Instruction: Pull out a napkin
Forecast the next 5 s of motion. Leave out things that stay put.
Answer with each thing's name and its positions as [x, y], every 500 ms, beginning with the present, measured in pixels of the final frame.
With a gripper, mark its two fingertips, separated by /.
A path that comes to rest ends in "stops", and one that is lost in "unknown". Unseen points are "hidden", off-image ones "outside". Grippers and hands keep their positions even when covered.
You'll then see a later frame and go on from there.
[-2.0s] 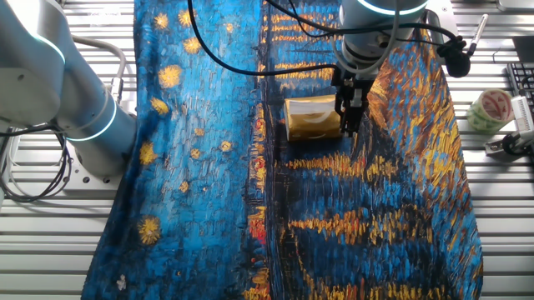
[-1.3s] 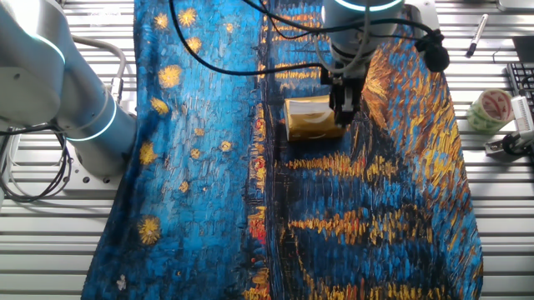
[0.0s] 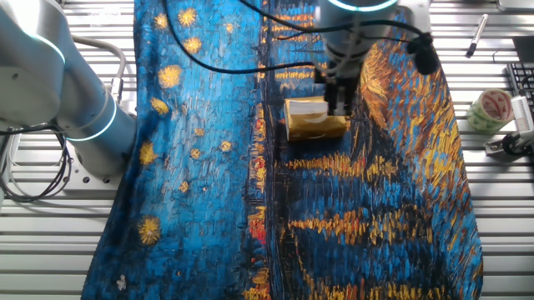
gripper: [333, 112]/[333, 112] [332, 113]/[332, 113] [332, 105]/[332, 105] [332, 100]/[332, 100] [332, 100]/[332, 100] [331, 99]/[331, 99] [332, 99]/[332, 99] [332, 98]/[332, 101] [332, 96]/[332, 104] [333, 99]/[332, 107] [333, 101]/[333, 108]

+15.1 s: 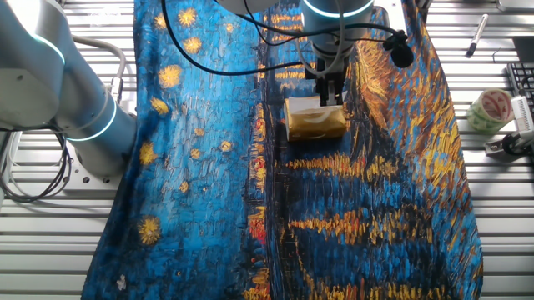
gripper: [327, 101]/[327, 101] [327, 99]/[327, 99] [327, 97]/[327, 97] [327, 95]/[327, 95] [326, 91]/[326, 91] [326, 90]/[326, 90] [325, 87]/[325, 87] [324, 84]/[324, 84] [325, 82]/[325, 82] stops

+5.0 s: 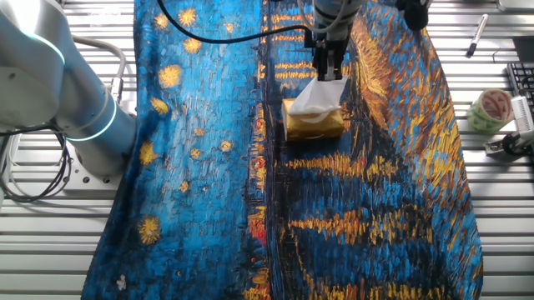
white napkin: [319, 97] [318, 97] [318, 96] [320, 95] [320, 95] [320, 93] [320, 92] [320, 92] [318, 91] [310, 90] [310, 91]

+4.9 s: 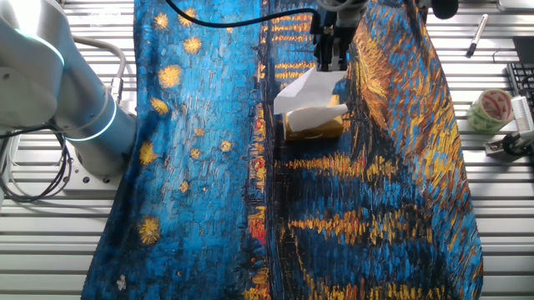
white napkin: [310, 91] [310, 91] [313, 89] [315, 87] [317, 85] [323, 81] [324, 84] [323, 94] [320, 104] [312, 114] [310, 118]
gripper: [322, 69]/[322, 69] [322, 69]/[322, 69] [324, 68]/[324, 68] [328, 65]/[328, 65] [332, 63]/[332, 63] [339, 62]/[339, 62] [340, 67]/[340, 67] [337, 77]/[337, 77] [331, 89]/[331, 89] [327, 103]/[327, 103] [325, 115]/[325, 115]

